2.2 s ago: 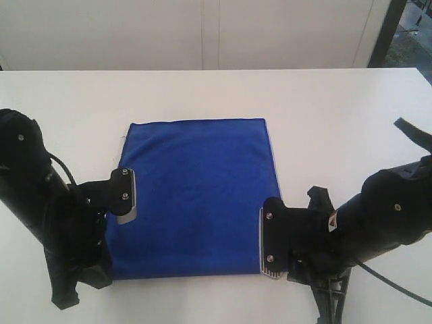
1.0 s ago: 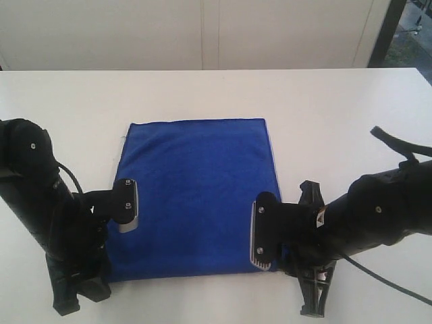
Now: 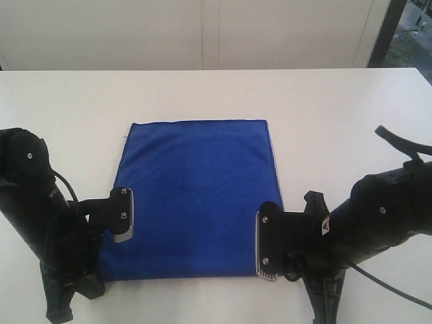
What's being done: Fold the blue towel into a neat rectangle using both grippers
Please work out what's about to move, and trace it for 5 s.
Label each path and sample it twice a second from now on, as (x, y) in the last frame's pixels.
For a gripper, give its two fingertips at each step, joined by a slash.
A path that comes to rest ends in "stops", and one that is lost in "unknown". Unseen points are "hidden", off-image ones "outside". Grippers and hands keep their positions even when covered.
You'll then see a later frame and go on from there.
blue towel: (196, 202) (196, 202) (195, 202) (196, 203) (196, 203) (195, 204) (192, 201) (192, 201) (200, 210) stops
robot's left gripper: (95, 293)/(95, 296) (93, 287)/(93, 290) (89, 286)/(89, 293) (88, 271)/(87, 303) (91, 268)/(90, 299) (91, 284)/(90, 287) (89, 270)/(89, 273) (86, 249)/(87, 252) (110, 264)/(110, 271) (120, 272)/(116, 300) (118, 290)/(116, 309)
robot's right gripper: (291, 274)/(291, 272) (291, 266)/(291, 264) (292, 264)/(292, 256) (290, 273)/(290, 240) (291, 285)/(290, 253) (290, 273)/(290, 271) (287, 246)/(287, 245) (295, 226)/(296, 225) (304, 246)/(304, 245) (300, 245)/(301, 244) (299, 243)/(300, 241)

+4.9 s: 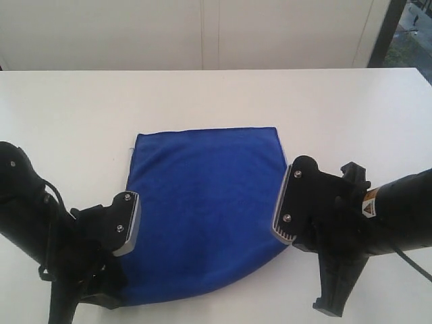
blue towel: (202, 210) (203, 210) (205, 203) (206, 188) (208, 177) (209, 170) (211, 163) (212, 152) stops
robot's left gripper: (118, 285)/(116, 311) (122, 288)/(121, 292) (121, 259)/(121, 263) (120, 217)/(122, 220) (126, 171)/(128, 173) (142, 130)/(145, 131) (148, 141)/(151, 143) (150, 114)/(153, 115) (144, 126)/(146, 127) (144, 118)/(146, 119) (133, 120)/(136, 122)
robot's right gripper: (299, 243)/(300, 241) (299, 243)/(299, 241) (298, 241)/(299, 239) (287, 194)/(288, 192) (286, 150)/(287, 149) (283, 118)/(284, 117) (275, 121)/(275, 121) (278, 101)/(279, 100) (281, 105)/(282, 104) (281, 99)/(282, 98) (281, 103)/(282, 102)

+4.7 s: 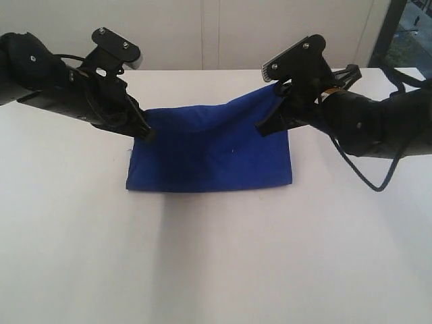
blue towel: (213, 145) (213, 150) (210, 158) (209, 160) (209, 160) (209, 159) (210, 156) stops
robot's left gripper: (144, 118)/(146, 120) (133, 129)/(136, 131) (122, 120)/(145, 131) (130, 141)/(143, 147) (152, 144)/(154, 144) (158, 150)/(159, 151) (156, 120)/(158, 120) (137, 133)/(139, 133) (135, 156)/(137, 156) (121, 157)/(143, 158) (129, 170)/(143, 170)
robot's right gripper: (282, 93)/(283, 93) (281, 104)/(281, 104) (270, 112)/(289, 99) (275, 139)/(282, 134) (265, 109)/(265, 109) (268, 138)/(268, 138) (273, 111)/(273, 111) (267, 129)/(267, 129) (274, 140)/(275, 140) (281, 154)/(281, 154) (282, 155)/(282, 154)

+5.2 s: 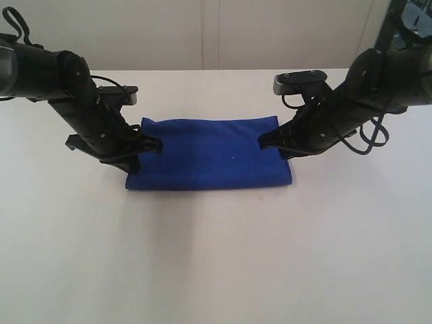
blue towel: (210, 155) (199, 161) (197, 159) (192, 166) (190, 169) (190, 169) (187, 168) (185, 168) (181, 168) (177, 167) (175, 167)
robot's left gripper: (134, 169)/(137, 169) (122, 182)/(125, 182) (120, 167)/(123, 167) (114, 186)/(117, 186) (99, 188)/(130, 191) (130, 142)/(133, 142) (143, 135)/(145, 135) (131, 148)/(134, 148) (129, 138)/(132, 138) (114, 146)/(116, 146) (103, 116)/(105, 115)
robot's right gripper: (282, 155)/(282, 154) (282, 156)/(282, 156) (282, 156)/(282, 156) (282, 156)/(282, 156) (282, 156)/(282, 156) (282, 154)/(282, 154) (259, 129)/(259, 129) (244, 133)/(244, 133) (244, 135)/(244, 135) (244, 135)/(244, 135) (248, 105)/(248, 105)

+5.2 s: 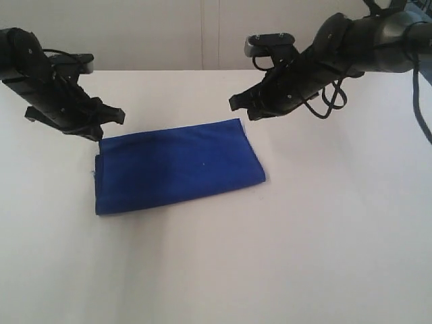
blue towel: (175, 167) (175, 167) (185, 162) (192, 166) (197, 169) (197, 169) (198, 169) (202, 169) (210, 172) stops
robot's left gripper: (100, 137)/(102, 137) (105, 164)/(107, 164) (116, 157)/(118, 157) (115, 160)/(118, 160) (111, 144)/(113, 144) (96, 136)/(98, 136) (70, 158)/(73, 158) (60, 172)/(63, 172) (54, 187)/(57, 187) (45, 169)/(48, 170) outside/(2, 184)
robot's right gripper: (251, 117)/(251, 117) (251, 159)/(251, 159) (261, 166)/(261, 166) (273, 173)/(273, 173) (273, 159)/(273, 159) (257, 152)/(257, 152) (257, 158)/(257, 158) (269, 173)/(269, 173) (280, 186)/(280, 186) (278, 133)/(278, 133) (393, 143)/(394, 143)

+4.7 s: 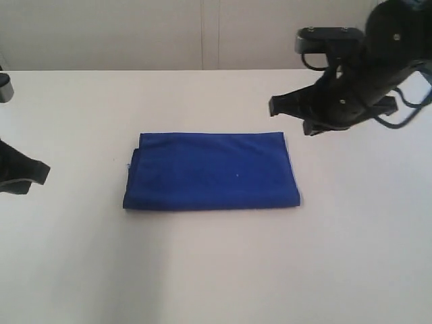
robot's left gripper: (20, 183)/(23, 183) outside outside outside outside outside outside outside outside outside outside
robot's right gripper: (308, 130)/(308, 130) outside outside outside outside outside outside outside outside outside outside

